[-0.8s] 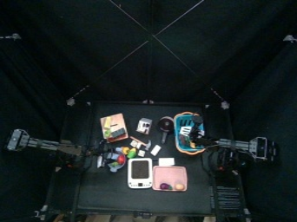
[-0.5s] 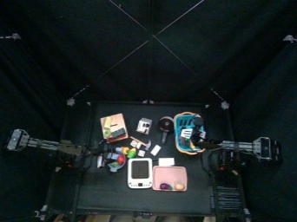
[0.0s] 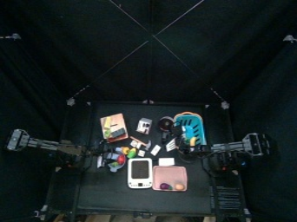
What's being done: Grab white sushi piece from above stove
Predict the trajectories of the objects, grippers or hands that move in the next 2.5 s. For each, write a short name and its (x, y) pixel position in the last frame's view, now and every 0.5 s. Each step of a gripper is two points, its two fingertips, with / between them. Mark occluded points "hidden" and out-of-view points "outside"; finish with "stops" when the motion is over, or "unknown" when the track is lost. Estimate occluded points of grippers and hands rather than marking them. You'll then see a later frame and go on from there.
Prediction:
white slotted spatula: (174, 144) (154, 151) (151, 151) (148, 151) (145, 152) (144, 152)
robot's right gripper: (164, 136)/(172, 132) (141, 149)/(147, 142) (136, 152)/(142, 144) (135, 151)/(141, 143) stops

